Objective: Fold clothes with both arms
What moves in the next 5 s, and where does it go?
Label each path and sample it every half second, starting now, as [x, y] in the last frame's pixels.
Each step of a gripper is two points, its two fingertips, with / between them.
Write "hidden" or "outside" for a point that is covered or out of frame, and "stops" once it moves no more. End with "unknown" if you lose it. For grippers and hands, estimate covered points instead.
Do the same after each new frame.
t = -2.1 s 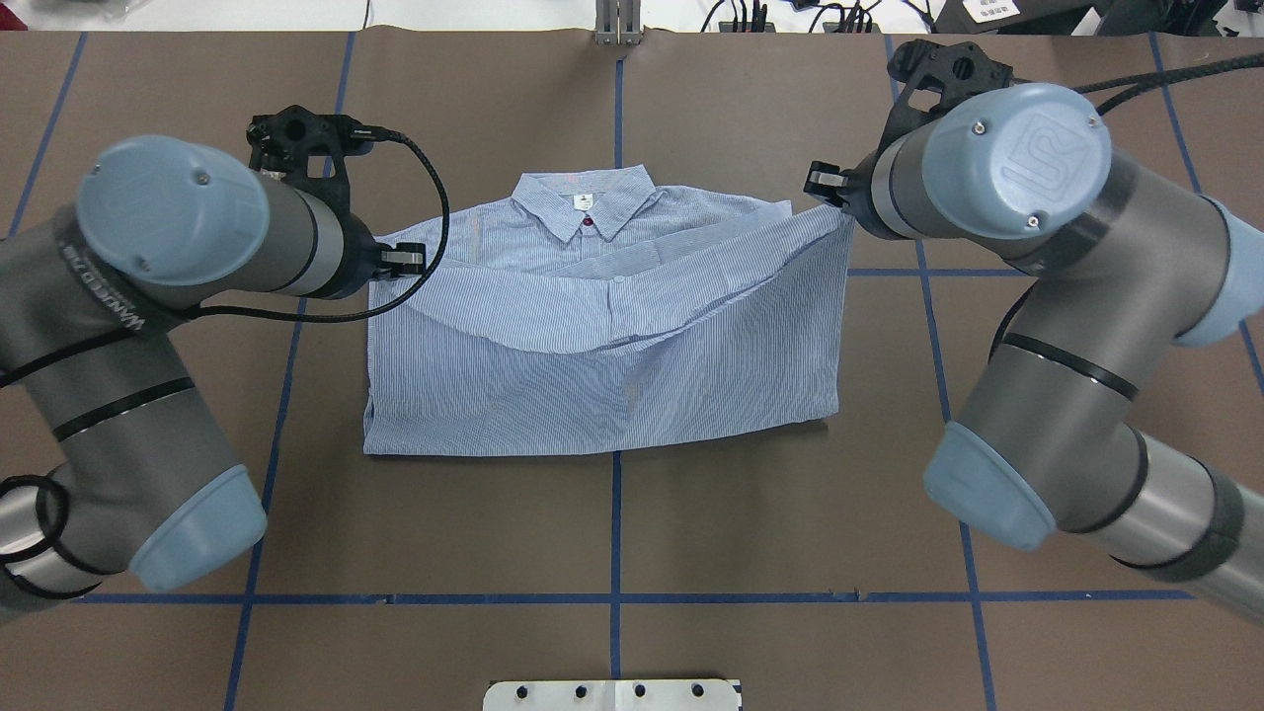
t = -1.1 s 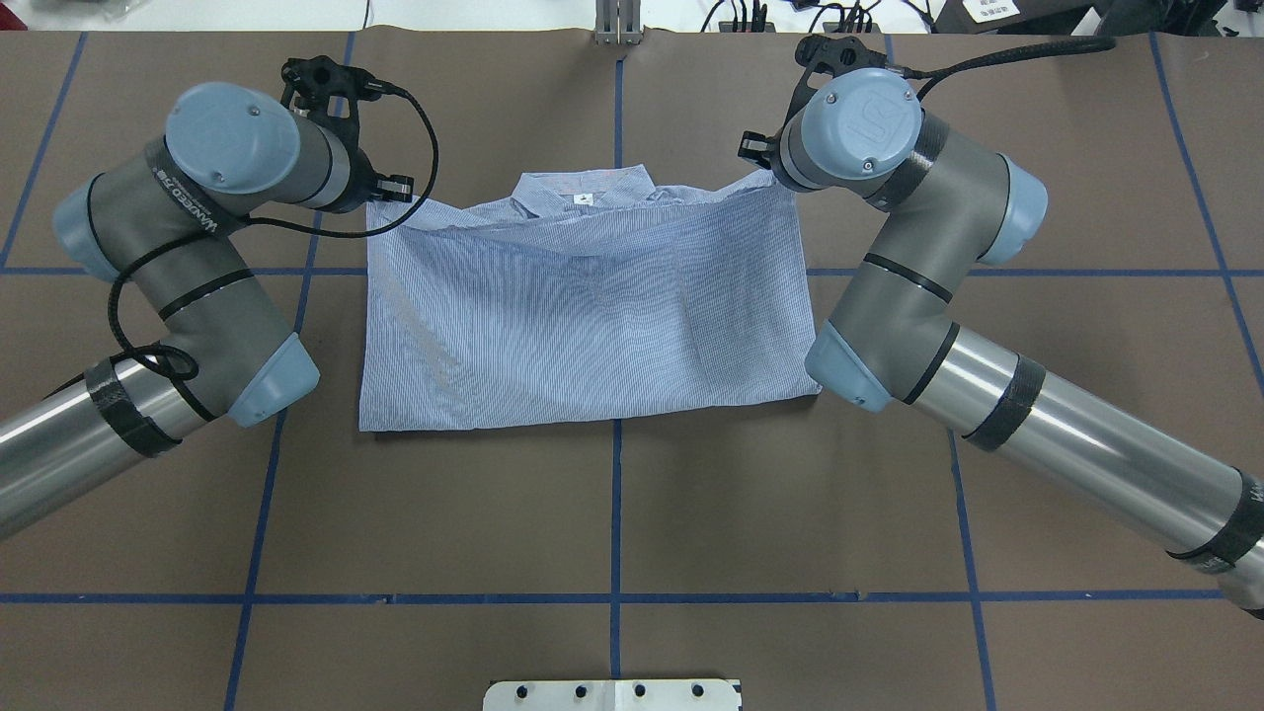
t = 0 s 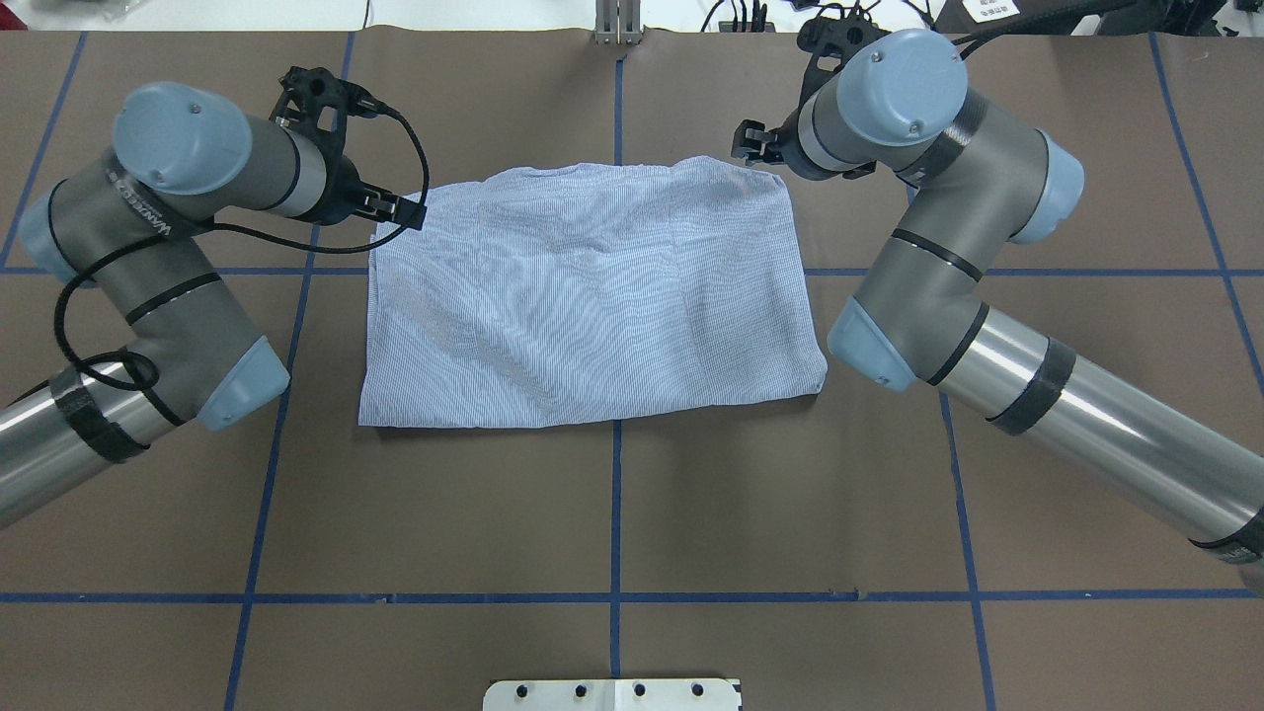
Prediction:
light blue striped shirt: [591, 296] [591, 296] [591, 296] [591, 296] [591, 296] [590, 296] [557, 278] [528, 257] [511, 235] stops
robot's left gripper: [358, 200]/[414, 219] [332, 290]/[398, 308] [347, 377]/[408, 392] [354, 391]/[410, 404] [384, 401]/[408, 406] [381, 399]/[381, 399] [316, 300]/[317, 301] [308, 165]/[309, 165] [340, 93]/[345, 94] [320, 106]/[356, 119] [276, 123]/[337, 146]
robot's right gripper: [755, 160]/[809, 170] [772, 160]/[845, 172] [777, 162]/[851, 173] [777, 161]/[851, 172] [775, 161]/[849, 172] [774, 161]/[848, 172] [774, 161]/[848, 172] [771, 160]/[845, 173] [763, 164]/[837, 177] [740, 174]/[814, 199] [676, 247]/[737, 296]

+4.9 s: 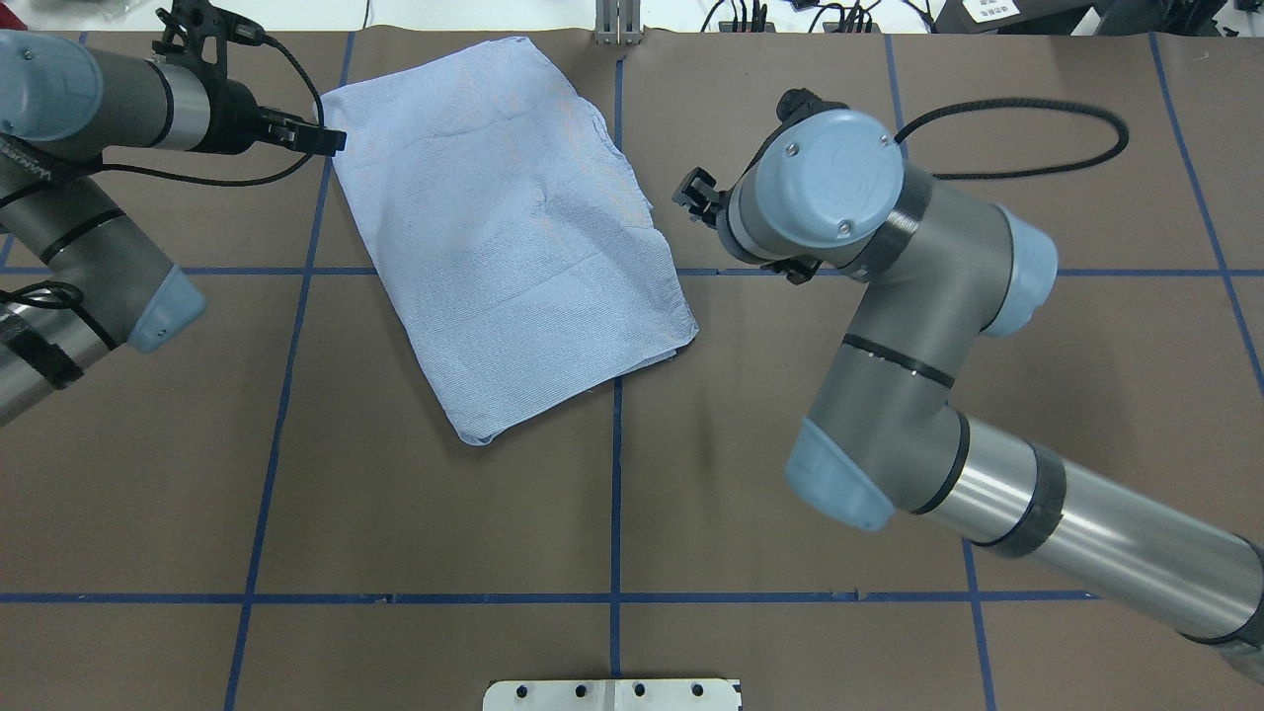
robot's left gripper: [282, 119]/[343, 142] [265, 132]/[327, 152] [253, 141]/[315, 159] [253, 141]/[314, 160] [252, 144]/[314, 162] [251, 145]/[313, 163] [252, 144]/[313, 163] [256, 146]/[317, 165] [297, 233]/[356, 237] [385, 334]/[433, 321] [429, 394]/[463, 382]
robot's right gripper: [697, 219]/[763, 263] [650, 301]/[708, 349] [620, 313]/[670, 357] [626, 323]/[667, 359] [630, 327]/[668, 360] [637, 332]/[663, 353] [642, 338]/[648, 343] [643, 335]/[645, 336] [634, 326]/[636, 327] stops

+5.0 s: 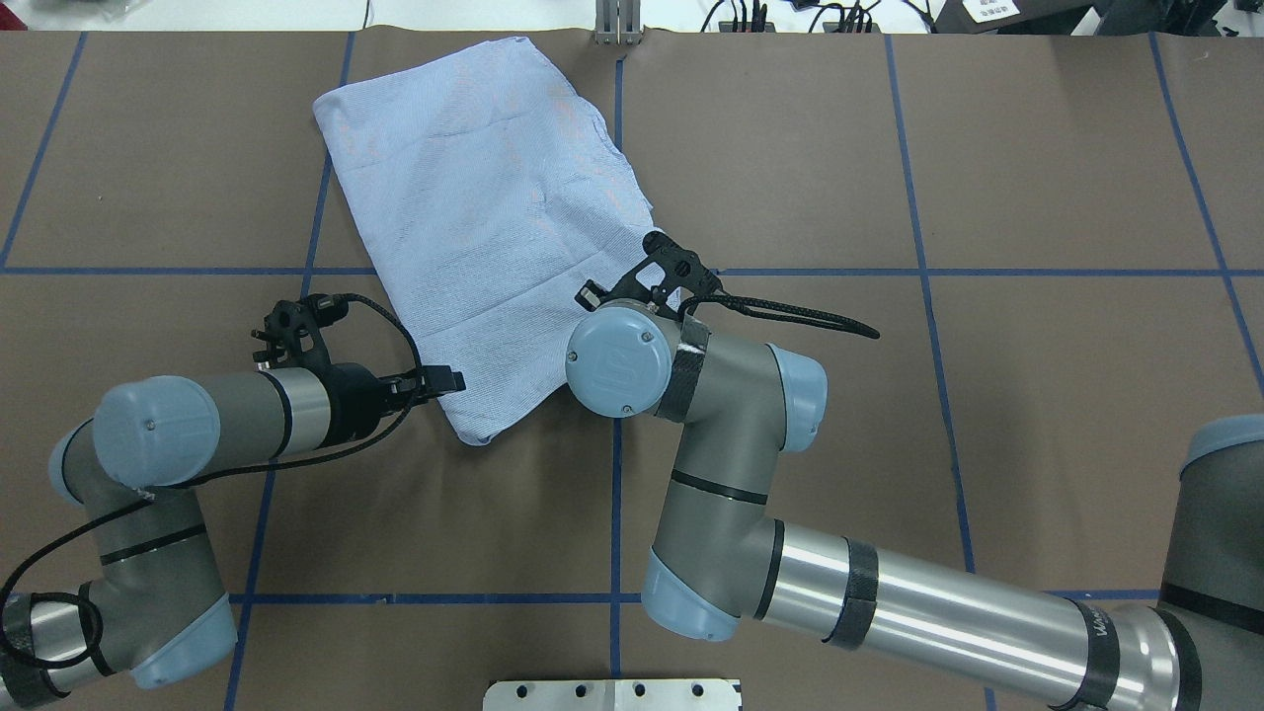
light blue striped shirt: [506, 231] [506, 231] [506, 232] [513, 243] [523, 259] [550, 313] [577, 367] [584, 384] [580, 375] [576, 366] [574, 361]
robot's left gripper: [428, 392]/[463, 381] [447, 432]/[482, 422] [458, 434]/[487, 425] [478, 428]/[478, 427] [499, 427]/[500, 427] [476, 464]/[477, 463] [451, 497]/[452, 497] [494, 420]/[496, 420] [483, 346]/[484, 345] [475, 294]/[476, 294] [454, 282]/[455, 282]
robot's right gripper: [630, 318]/[632, 319] [629, 317]/[632, 319] [629, 317]/[631, 318] [637, 319]/[639, 321] [662, 350]/[665, 352] [687, 458]/[690, 460] [735, 461]/[739, 463] [683, 361]/[686, 363] [658, 281]/[661, 282] [632, 253]/[634, 254] [633, 256]/[636, 257]

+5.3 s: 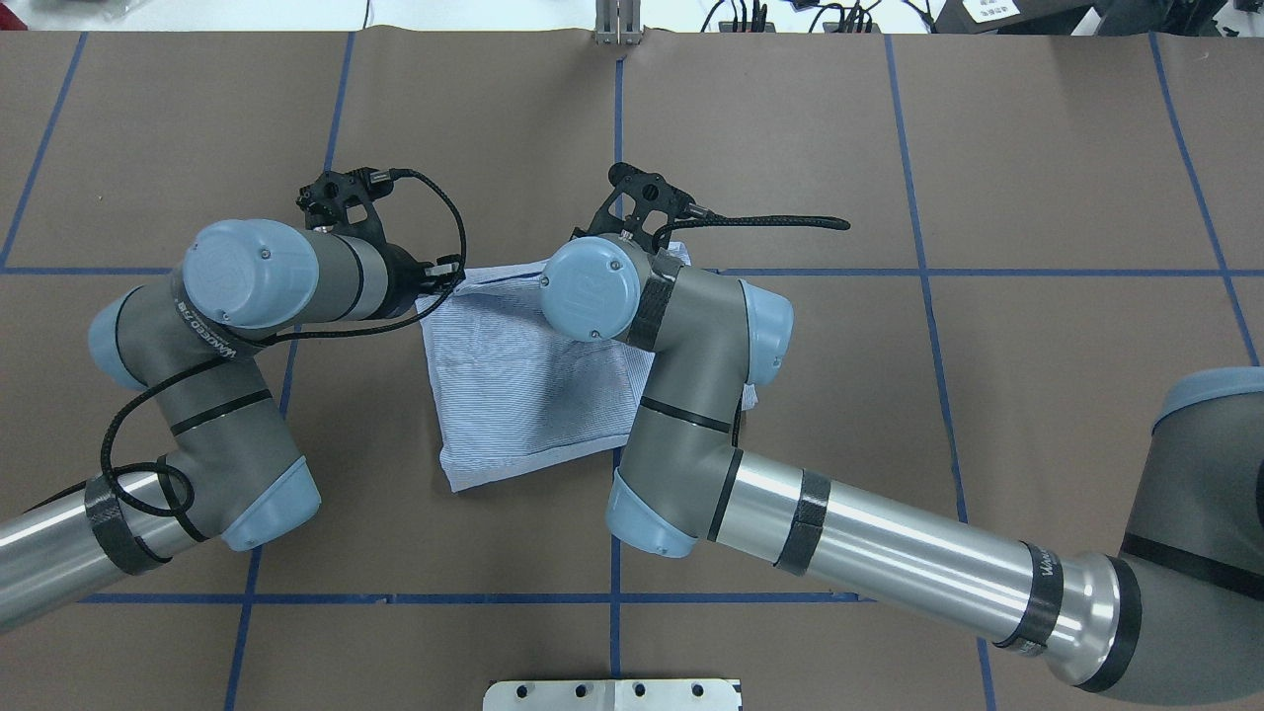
robot's left gripper: [446, 284]/[447, 284] [440, 282]/[443, 282] [380, 248]/[440, 251] [326, 207]/[395, 220] [310, 202]/[379, 214] [305, 204]/[374, 216] [245, 210]/[315, 229] [50, 148]/[121, 193] outside outside outside
robot's right gripper: [630, 258]/[632, 259] [608, 249]/[627, 256] [557, 225]/[622, 244] [558, 280]/[626, 276] [559, 249]/[621, 245] [550, 181]/[620, 186] [722, 150]/[804, 153] [1084, 160]/[1171, 136] outside outside outside

